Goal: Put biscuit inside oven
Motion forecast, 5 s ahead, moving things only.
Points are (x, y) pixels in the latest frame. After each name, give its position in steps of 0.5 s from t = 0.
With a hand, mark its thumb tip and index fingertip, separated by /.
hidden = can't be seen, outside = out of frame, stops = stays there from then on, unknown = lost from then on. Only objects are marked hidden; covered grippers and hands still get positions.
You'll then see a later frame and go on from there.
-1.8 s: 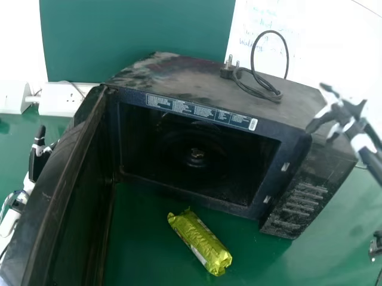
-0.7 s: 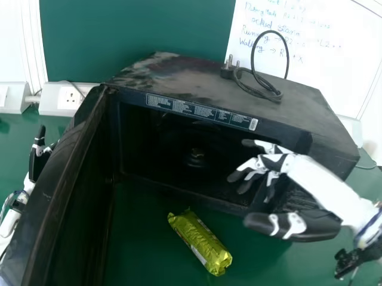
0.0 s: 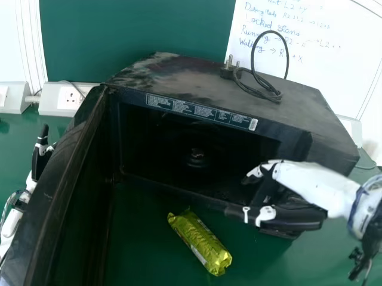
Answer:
right robot hand: (225, 211)/(242, 182) (209, 235)/(232, 203) (199, 243)/(223, 215) (192, 248)/(216, 224) (192, 247)/(219, 225) (192, 247)/(219, 227) (188, 249)/(216, 228) (186, 244)/(214, 225) (184, 239)/(215, 222) (183, 248)/(213, 225) (184, 251)/(211, 228)

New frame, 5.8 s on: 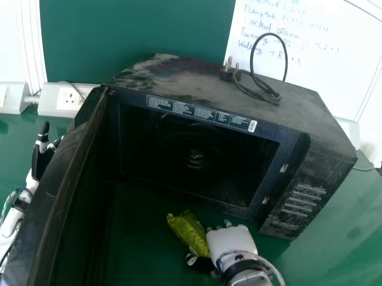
yellow-green biscuit packet: (198, 243) (197, 243) (196, 242) (199, 235) (202, 223) (202, 207) (196, 185) (187, 170) (182, 160) (183, 148) (186, 141)
right robot hand: (186, 256)/(209, 231) (187, 251)/(208, 230) (187, 246)/(207, 229) (189, 237)/(210, 222) (191, 225)/(215, 211) (191, 208)/(217, 195) (186, 186)/(212, 173) (178, 172)/(203, 158) (174, 162)/(196, 149) (175, 149)/(196, 138) (178, 142)/(199, 133)

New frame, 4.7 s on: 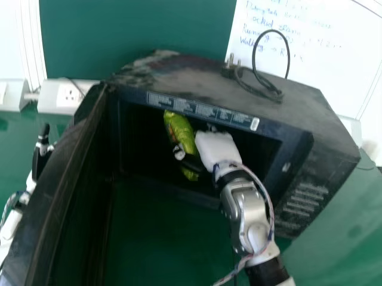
yellow-green biscuit packet: (183, 144) (187, 140) (180, 149) (177, 152) (178, 153) (178, 154) (178, 154) (178, 154) (178, 154) (178, 154) hidden
black microwave door: (67, 212) (67, 212) (67, 212) (67, 212) (67, 212) (67, 212) (67, 212) (67, 212) (69, 212) (140, 206) (181, 186)
left robot hand: (47, 125)/(67, 142) (47, 125)/(67, 143) (48, 124)/(68, 144) (48, 124)/(68, 144) (48, 124)/(68, 144) (48, 125)/(68, 144) (48, 125)/(68, 144) (47, 126)/(68, 145) (49, 127)/(70, 146) (68, 139)/(95, 154) (79, 145)/(105, 158)
right robot hand: (175, 145)/(196, 135) (179, 141)/(199, 132) (173, 144)/(197, 128) (171, 154)/(197, 136) (172, 165)/(198, 147) (174, 184)/(200, 165) (186, 208)/(209, 189) (257, 174)/(252, 175) (314, 146)/(309, 135) (341, 104)/(330, 116) (349, 92)/(335, 114)

